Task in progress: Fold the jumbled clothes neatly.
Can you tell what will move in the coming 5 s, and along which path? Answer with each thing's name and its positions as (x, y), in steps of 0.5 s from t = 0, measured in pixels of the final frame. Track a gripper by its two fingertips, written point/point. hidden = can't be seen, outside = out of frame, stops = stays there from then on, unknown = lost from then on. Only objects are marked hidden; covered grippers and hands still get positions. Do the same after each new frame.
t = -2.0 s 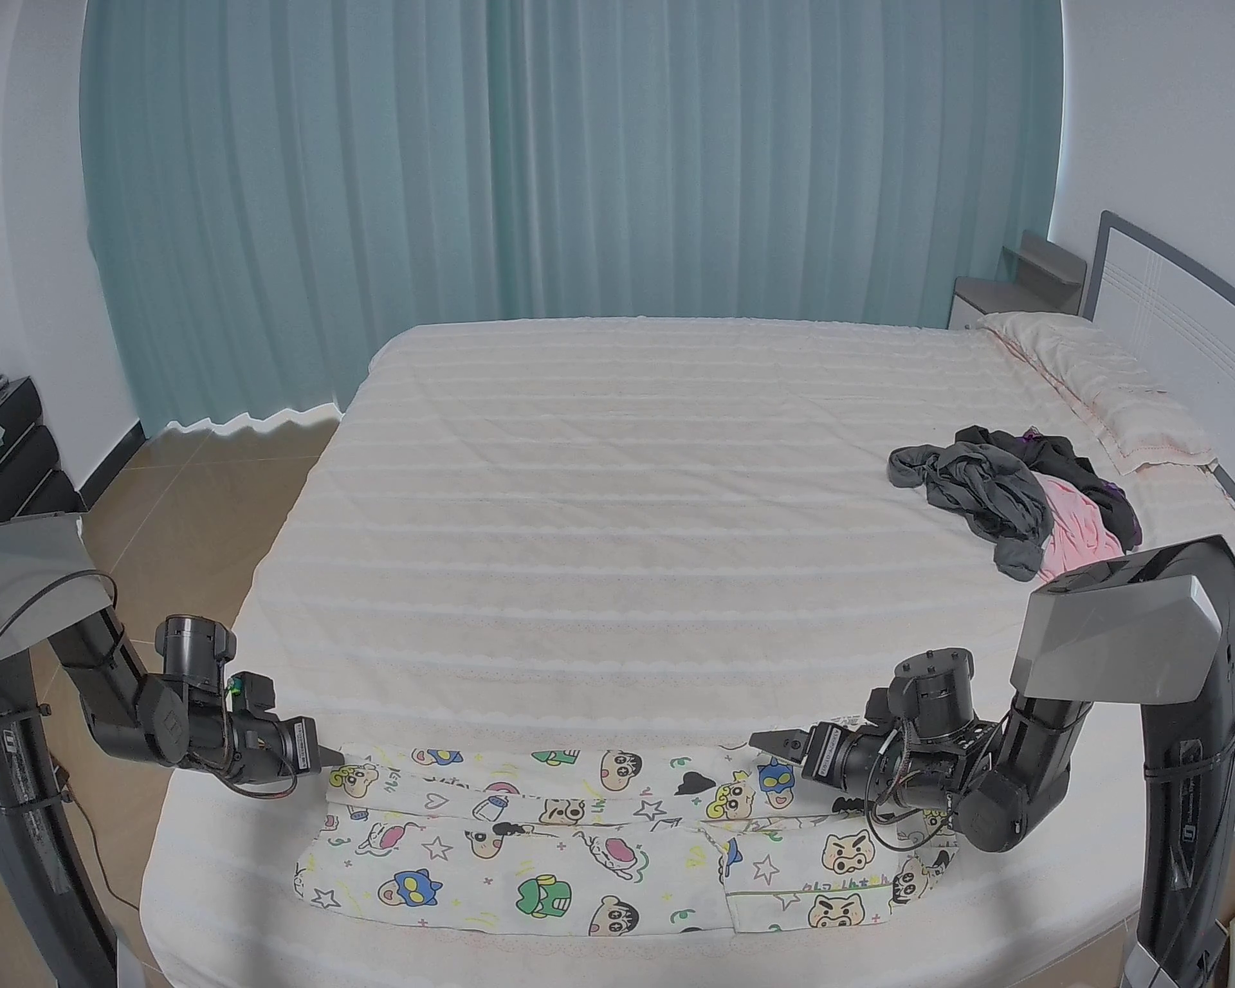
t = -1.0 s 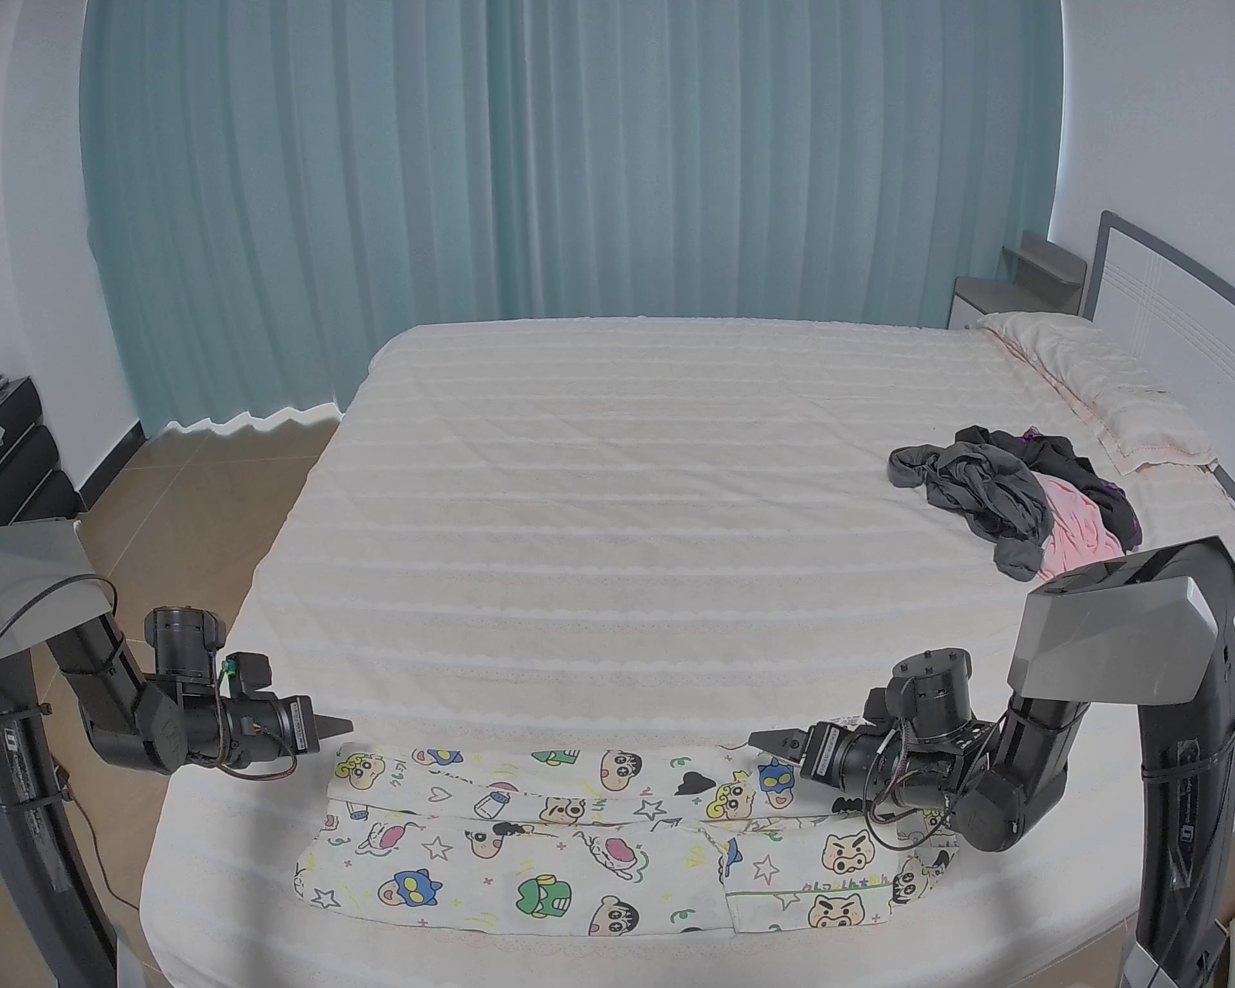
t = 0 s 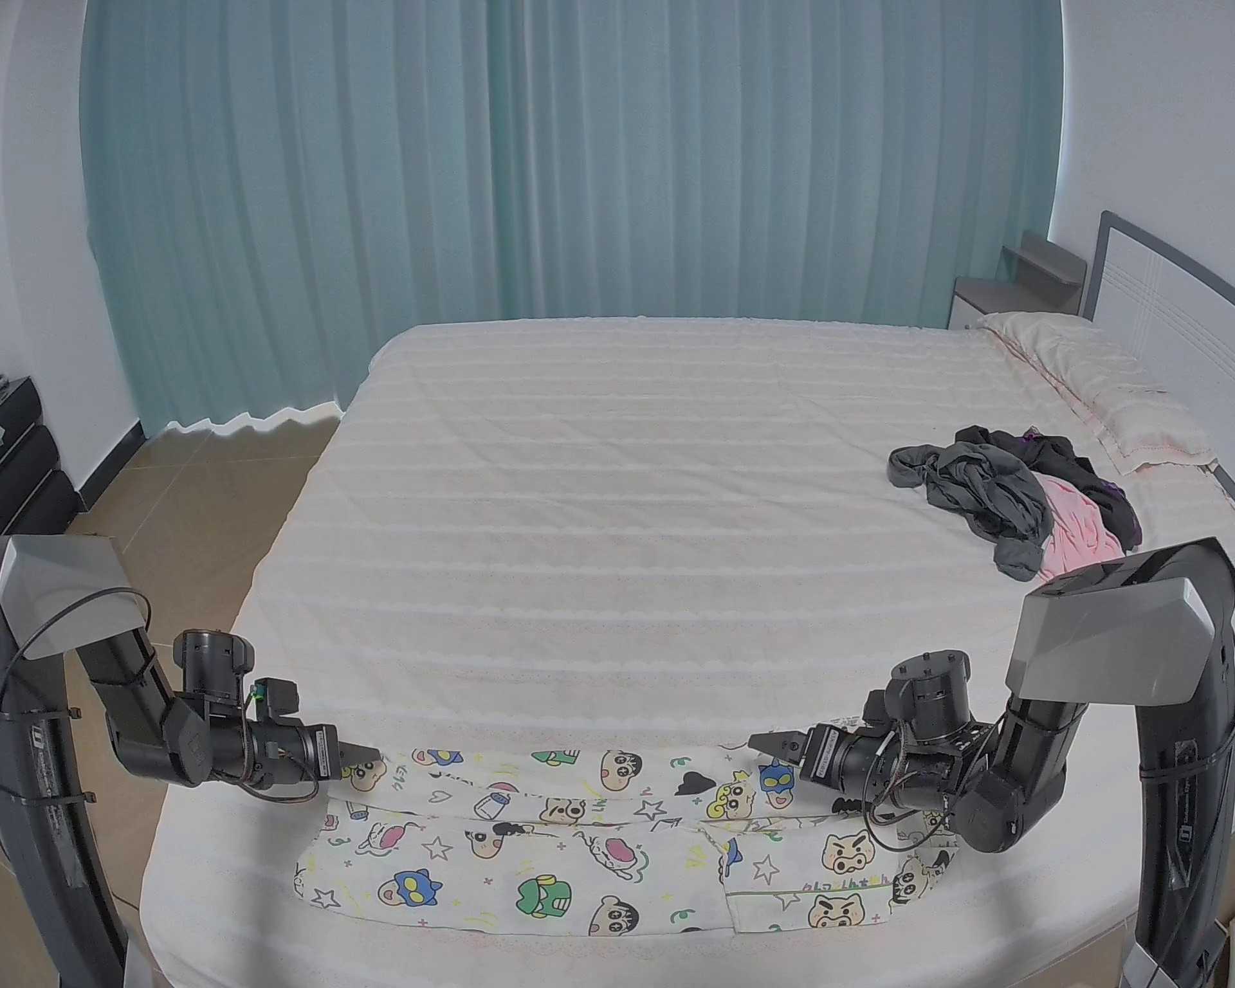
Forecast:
robot's left gripper: (362, 759)/(372, 758) (361, 751)/(363, 751) (347, 742)/(350, 742) (336, 796)/(339, 797) (341, 813)/(343, 814) (314, 821)/(367, 849) (313, 828)/(365, 852) (317, 834)/(368, 857) (318, 834)/(369, 857) (318, 834)/(369, 858) (319, 831)/(368, 847)
robot's right gripper: (754, 739)/(816, 763) (753, 739)/(816, 763) (753, 739)/(816, 763) (753, 739)/(816, 764) (754, 740)/(816, 765) (778, 730)/(843, 756) (828, 780)/(903, 793) (817, 793)/(892, 802) (846, 791)/(854, 793) (873, 801)/(877, 801) (855, 798)/(900, 803)

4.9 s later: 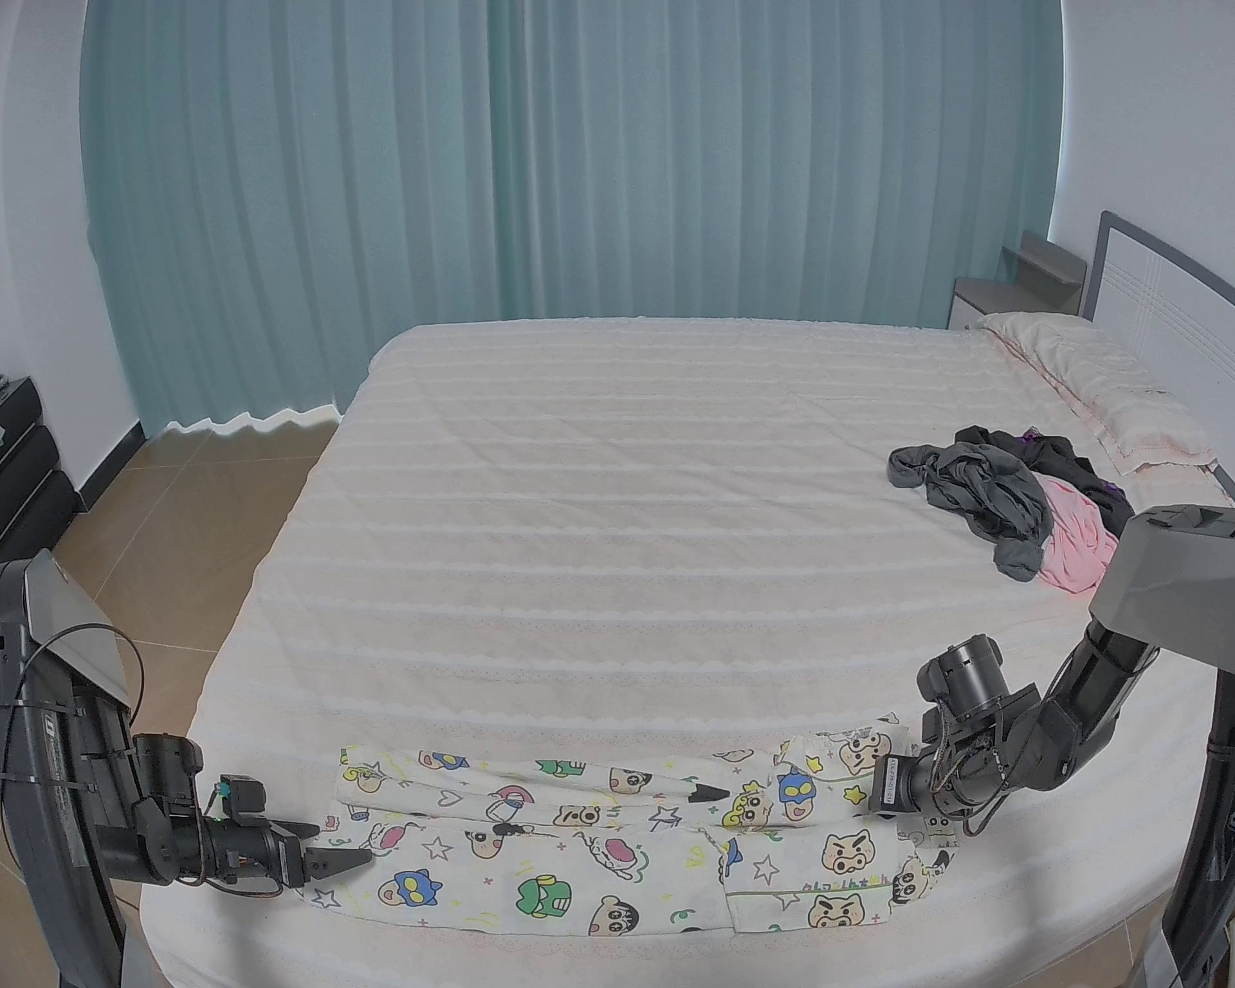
robot's left gripper: (319, 833)/(369, 854) (311, 765)/(352, 731) (320, 742)/(377, 715) (333, 743)/(394, 721) (360, 755)/(363, 754) (359, 731)/(362, 730) (352, 733)/(355, 732) (327, 748)/(387, 720) (396, 725)/(461, 678) (433, 779)/(507, 740) (407, 818)/(488, 786)
robot's right gripper: (869, 801)/(886, 802) (833, 779)/(910, 789) (827, 768)/(903, 779) (821, 771)/(897, 781) (820, 769)/(896, 780) (820, 770)/(896, 781) (819, 772)/(895, 782) (819, 775)/(895, 785) stops

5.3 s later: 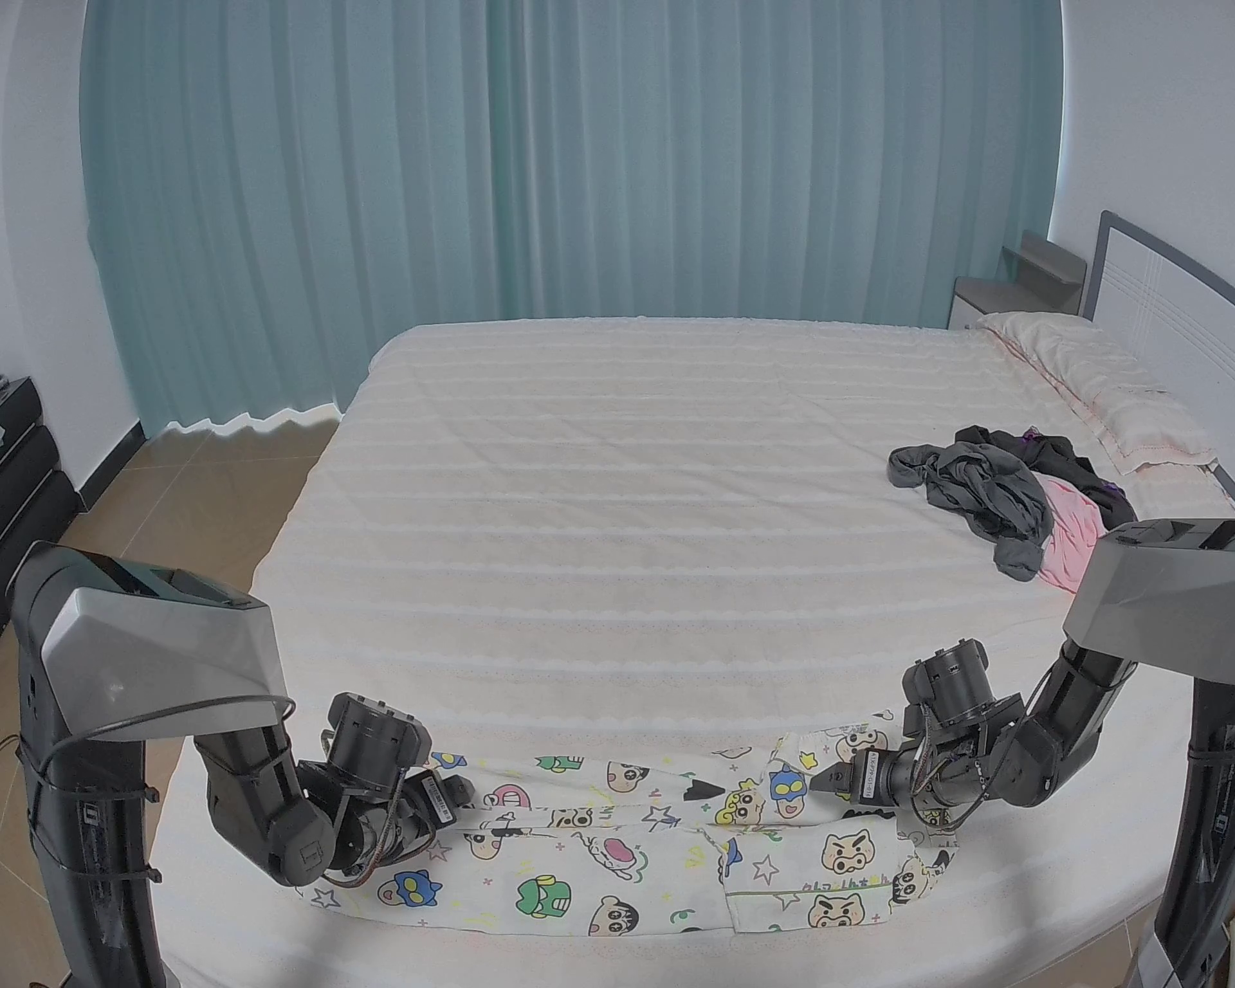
robot's left gripper: (383, 825)/(462, 793) (338, 816)/(414, 782) (273, 772)/(345, 738) (325, 745)/(388, 711) (343, 769)/(408, 739) (363, 759)/(367, 757) (345, 743)/(348, 742) (321, 742)/(324, 741) (326, 760)/(329, 758) (326, 763)/(329, 761) (303, 789)/(357, 759)
robot's right gripper: (815, 782)/(892, 791) (815, 783)/(892, 792) (815, 782)/(891, 791) (814, 782)/(891, 791) (812, 787)/(889, 795) (811, 788)/(888, 796) (812, 788)/(889, 796) (812, 786)/(888, 795) (820, 752)/(897, 764) (863, 729)/(928, 767) (876, 743)/(935, 785)

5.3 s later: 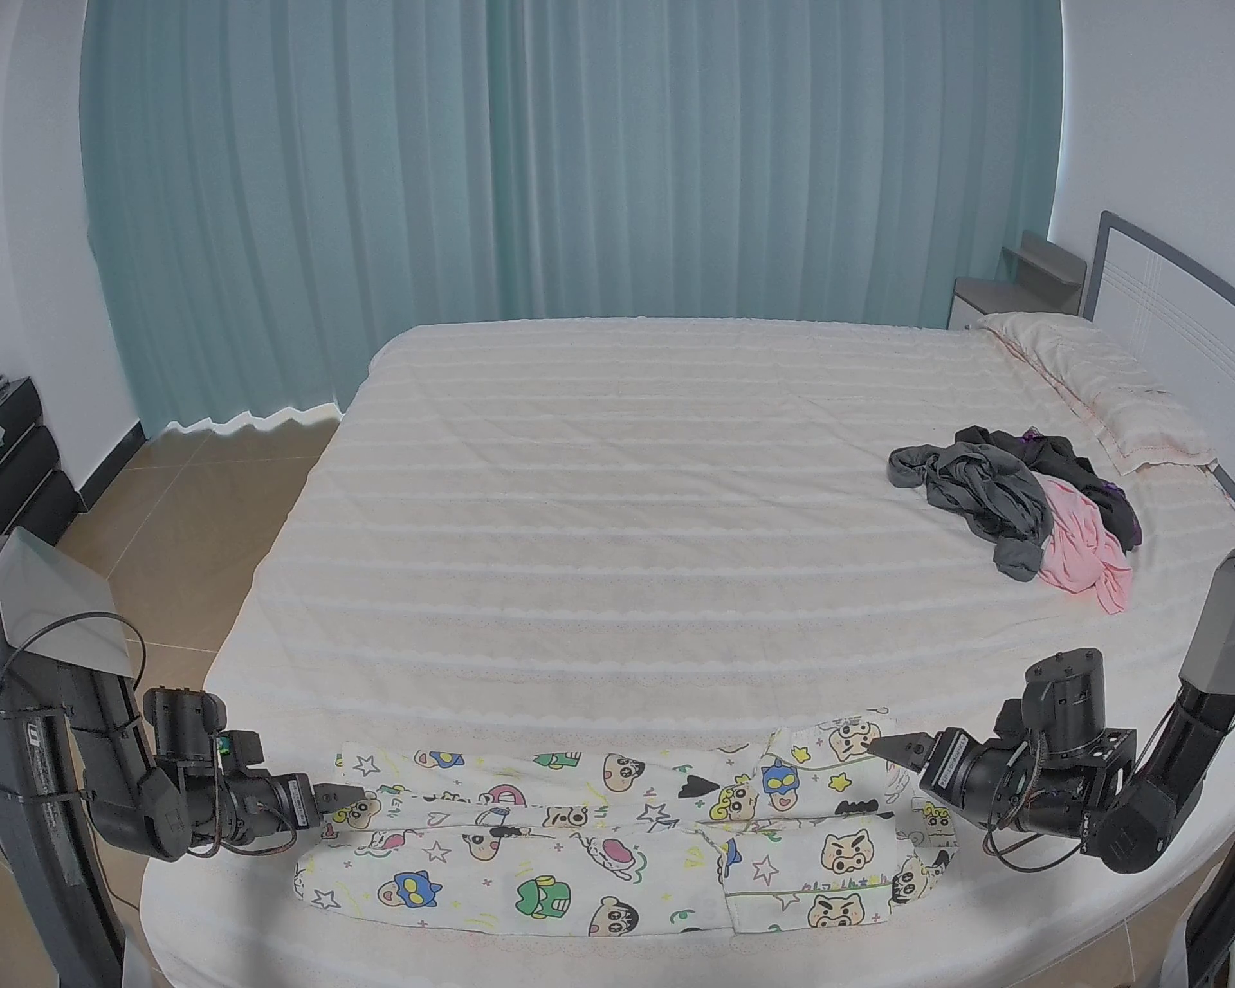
white cartoon-print pants: (625, 836) (625, 836) (623, 836) (604, 830) (505, 820) (411, 805) (409, 806) (454, 811) (494, 817) (506, 818) (506, 815)
robot's left gripper: (297, 807)/(362, 800) (334, 823)/(404, 824) (365, 831)/(369, 831) (327, 793)/(331, 792) (233, 765)/(237, 764) (114, 655)/(118, 654) (193, 653)/(198, 653) (391, 714)/(398, 714) (543, 757)/(549, 757) (522, 768)/(616, 758) (469, 731)/(578, 697)
robot's right gripper: (872, 747)/(931, 788) (864, 752)/(925, 792) (864, 753)/(924, 793) (865, 754)/(925, 795) (863, 758)/(923, 799) (864, 758)/(923, 800) (864, 760)/(923, 801) stops

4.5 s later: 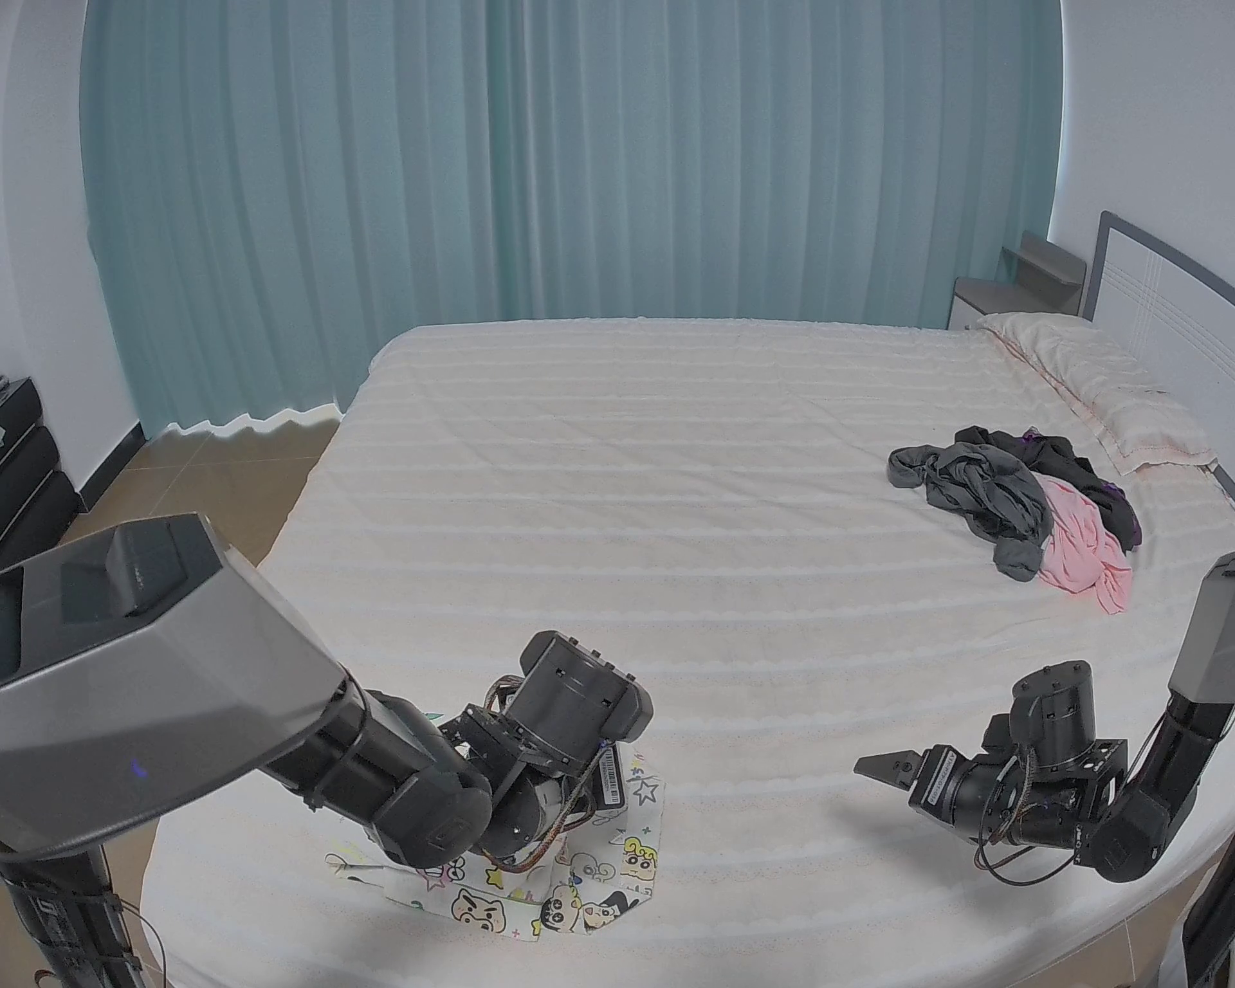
white cartoon-print pants: (506, 818) (506, 815) (506, 811) (506, 795) (507, 774) (557, 769) (584, 778) (587, 782) stops
robot's left gripper: (525, 769)/(611, 760) (480, 730)/(590, 698) (402, 788)/(481, 714) (400, 797)/(471, 717) (392, 776)/(447, 693) (379, 785)/(425, 701) (395, 793)/(436, 715) (397, 804)/(440, 728) stops
robot's right gripper: (860, 765)/(921, 805) (859, 767)/(920, 806) (850, 776)/(912, 813) (843, 785)/(906, 821) (816, 771)/(877, 806) (726, 764)/(792, 791) (684, 806)/(754, 824) (672, 821)/(743, 835) (684, 836)/(721, 841) (722, 845)/(726, 846) (737, 868)/(749, 868)

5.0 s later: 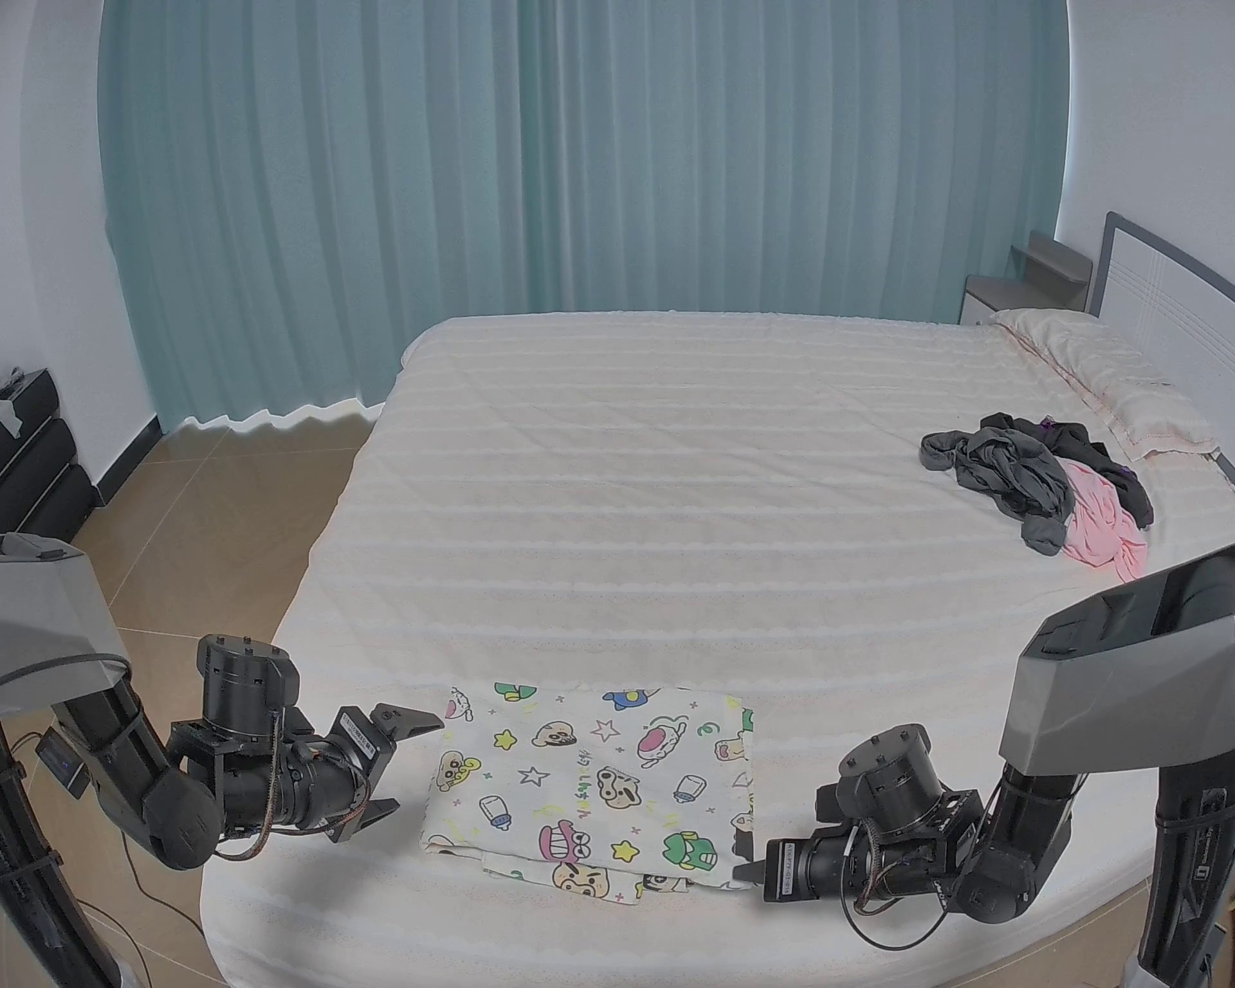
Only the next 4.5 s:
robot's left gripper: (397, 804)/(439, 728) (396, 805)/(438, 729) (393, 804)/(435, 728) (392, 805)/(436, 730) (393, 807)/(437, 732) (395, 802)/(439, 727) (394, 754)/(456, 704) (450, 777)/(526, 757) (486, 786)/(565, 765) (511, 774)/(516, 773)
robot's right gripper: (733, 867)/(752, 867) (692, 708)/(763, 728) (693, 665)/(756, 694) (683, 690)/(709, 700) (718, 684)/(721, 686) (710, 674)/(750, 692) (716, 715)/(785, 742) (682, 769)/(755, 783) (659, 793)/(722, 800) (684, 784)/(689, 785)

